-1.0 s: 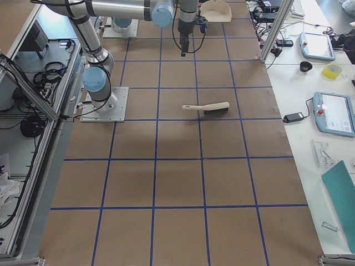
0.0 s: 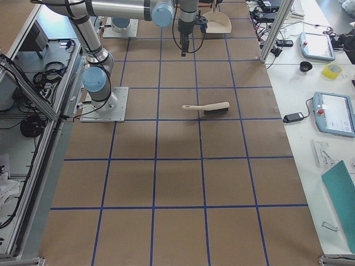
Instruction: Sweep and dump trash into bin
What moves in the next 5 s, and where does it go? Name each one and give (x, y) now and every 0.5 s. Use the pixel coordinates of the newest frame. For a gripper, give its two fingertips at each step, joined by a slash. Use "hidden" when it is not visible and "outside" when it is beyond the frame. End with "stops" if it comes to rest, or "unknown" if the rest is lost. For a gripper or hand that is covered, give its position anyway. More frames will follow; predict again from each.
beige dustpan: (216, 22) (212, 25) (210, 27) stops
robot's left gripper: (211, 9)/(215, 10) (209, 11)/(213, 11) (208, 12)/(212, 13) (208, 14)/(212, 14) (207, 14)/(211, 14) (205, 12)/(215, 13) (208, 6)/(219, 6) outside outside outside outside

